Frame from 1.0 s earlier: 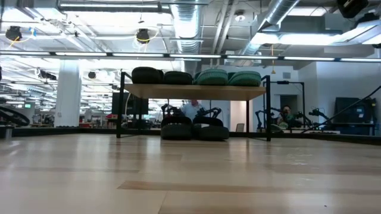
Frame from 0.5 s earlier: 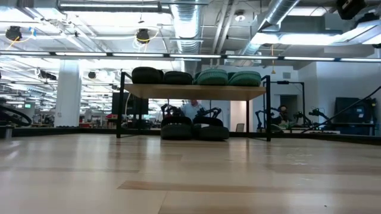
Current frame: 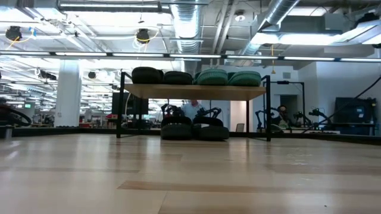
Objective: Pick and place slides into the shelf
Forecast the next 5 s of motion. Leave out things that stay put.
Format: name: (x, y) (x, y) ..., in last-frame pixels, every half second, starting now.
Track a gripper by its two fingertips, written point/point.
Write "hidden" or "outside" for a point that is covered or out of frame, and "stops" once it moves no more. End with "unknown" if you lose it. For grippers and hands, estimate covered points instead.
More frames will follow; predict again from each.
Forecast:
robot's left gripper: outside outside outside outside outside outside outside outside outside outside (89, 2)/(89, 2)
robot's right gripper: outside outside outside outside outside outside outside outside outside outside/(295, 5) (306, 0)/(302, 5)

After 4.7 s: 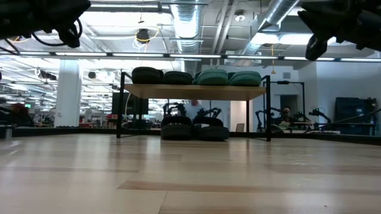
robot's left gripper: outside outside outside (93, 3)/(93, 3) (100, 34)/(100, 34) (97, 46)/(97, 46) (93, 45)/(93, 45) stops
robot's right gripper: (301, 5)/(297, 11) outside/(308, 4) (311, 5)/(307, 10) (309, 8)/(305, 13) (302, 35)/(299, 39) (305, 48)/(302, 53) stops

